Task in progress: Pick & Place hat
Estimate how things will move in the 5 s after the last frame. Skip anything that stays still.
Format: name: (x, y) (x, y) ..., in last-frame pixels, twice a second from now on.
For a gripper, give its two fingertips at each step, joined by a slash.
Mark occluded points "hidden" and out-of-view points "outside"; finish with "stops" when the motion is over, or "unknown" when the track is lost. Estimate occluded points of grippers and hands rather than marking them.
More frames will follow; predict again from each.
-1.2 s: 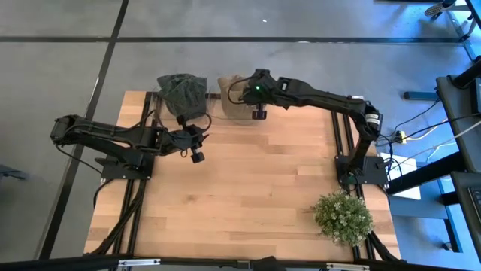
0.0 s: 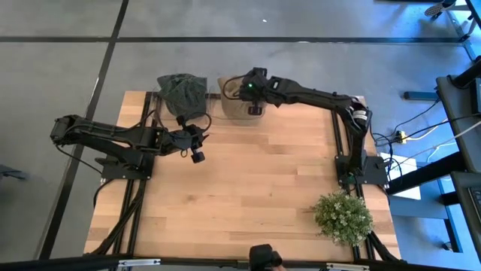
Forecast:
robot's left gripper: (207, 130)/(209, 134) (206, 128)/(208, 133) (195, 126)/(197, 131) (189, 127)/(191, 131) (186, 125)/(187, 129) (189, 131)/(190, 135) stops
robot's right gripper: (250, 91)/(250, 89) (249, 96)/(252, 84) (273, 130)/(277, 117) (289, 144)/(291, 131) (297, 151)/(298, 138) (304, 153)/(304, 140) (307, 156)/(306, 142) (305, 151)/(305, 138) (303, 149)/(304, 136) (301, 141)/(305, 130) (301, 142)/(305, 130)

